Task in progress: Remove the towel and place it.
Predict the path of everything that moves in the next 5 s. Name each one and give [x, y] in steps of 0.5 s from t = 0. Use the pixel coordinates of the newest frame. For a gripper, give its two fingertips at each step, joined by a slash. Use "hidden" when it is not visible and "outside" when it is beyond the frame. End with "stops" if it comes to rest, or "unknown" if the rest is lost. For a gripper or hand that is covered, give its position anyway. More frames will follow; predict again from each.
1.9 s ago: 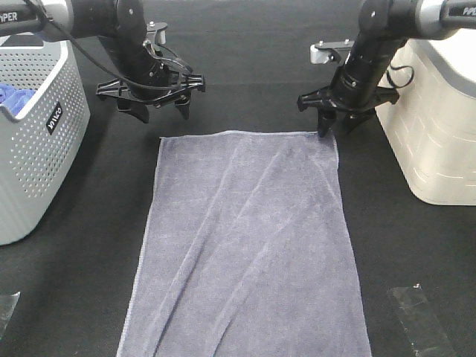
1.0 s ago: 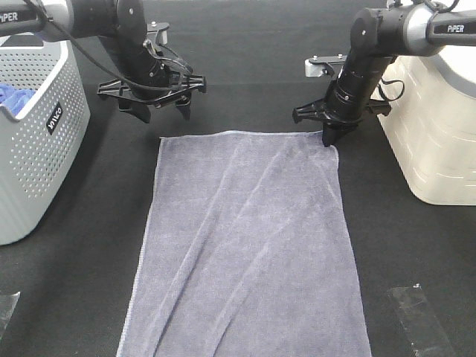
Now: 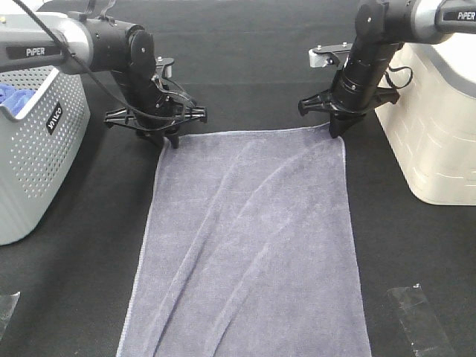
grey towel: [248, 251] [242, 243] [236, 235] [233, 221] [238, 211] [236, 222] [236, 228] stops
left gripper: [163, 147]/[175, 147] [157, 117]/[165, 118] [150, 88]/[156, 89] [151, 60]/[157, 60] [167, 39]/[172, 41] [165, 60]/[171, 62] [164, 67]/[176, 73] [162, 59]/[178, 65] [160, 48]/[177, 51] [156, 18]/[175, 20] [151, 0]/[168, 1]
right gripper: [333, 138]/[338, 136] [330, 121]/[335, 120] [327, 105]/[332, 104] [318, 69]/[323, 69] [313, 39]/[318, 39] [306, 70]/[312, 70] [302, 77]/[308, 77] [302, 72]/[308, 72] [303, 88]/[309, 85] [304, 102]/[315, 101] [311, 61]/[335, 60]

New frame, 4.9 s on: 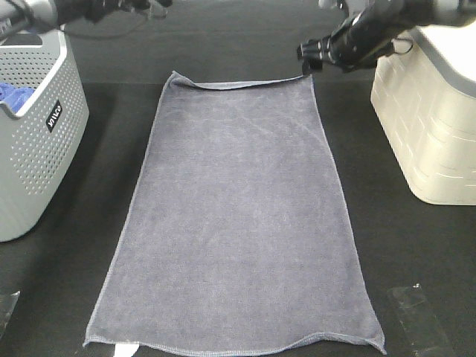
right gripper: [306, 73]/[323, 70] [324, 29]/[369, 33] outside outside outside outside outside outside outside outside outside

